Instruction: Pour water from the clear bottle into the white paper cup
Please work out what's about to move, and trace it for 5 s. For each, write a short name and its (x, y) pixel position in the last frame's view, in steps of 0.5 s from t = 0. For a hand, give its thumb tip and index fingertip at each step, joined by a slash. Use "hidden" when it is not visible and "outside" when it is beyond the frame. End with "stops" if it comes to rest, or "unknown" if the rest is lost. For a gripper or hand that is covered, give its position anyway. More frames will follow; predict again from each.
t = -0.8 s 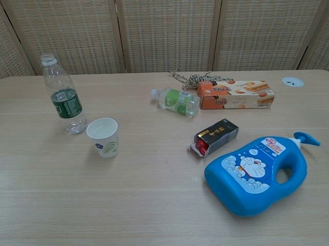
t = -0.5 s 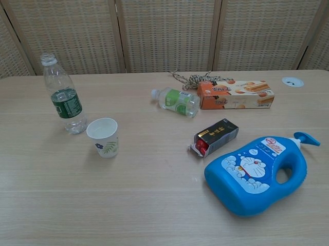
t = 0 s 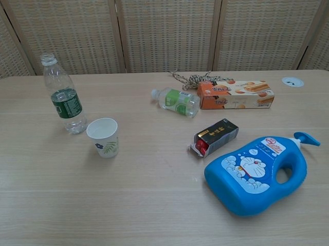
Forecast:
clear water bottle with dark green label: (64, 96) (64, 96) (64, 96) (64, 96) (66, 94) (63, 90) (51, 85) (22, 91) (35, 109) (50, 113) (54, 111)
left five-fingered robot hand: outside (19, 110)/(14, 75) (56, 109)/(50, 82) (76, 106)/(65, 80) (80, 97)/(73, 78) (77, 90)/(75, 78) (64, 87)/(67, 79) (35, 101)/(44, 90) (46, 120)/(53, 112) (59, 125)/(66, 117) (62, 124)/(71, 116)

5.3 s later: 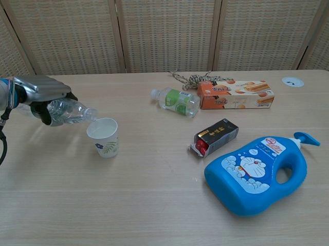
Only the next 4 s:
clear water bottle with dark green label: (56, 110) (56, 109) (57, 108) (56, 104) (60, 91) (59, 77) (67, 90) (76, 101) (74, 104)
left five-fingered robot hand: (62, 124)/(72, 115) (60, 122)/(71, 114) (63, 121)/(73, 114) (66, 117)/(75, 109) (74, 100)/(80, 91) (74, 81)/(77, 73) (81, 91)/(83, 83) (90, 102)/(91, 89) (90, 111)/(81, 80)

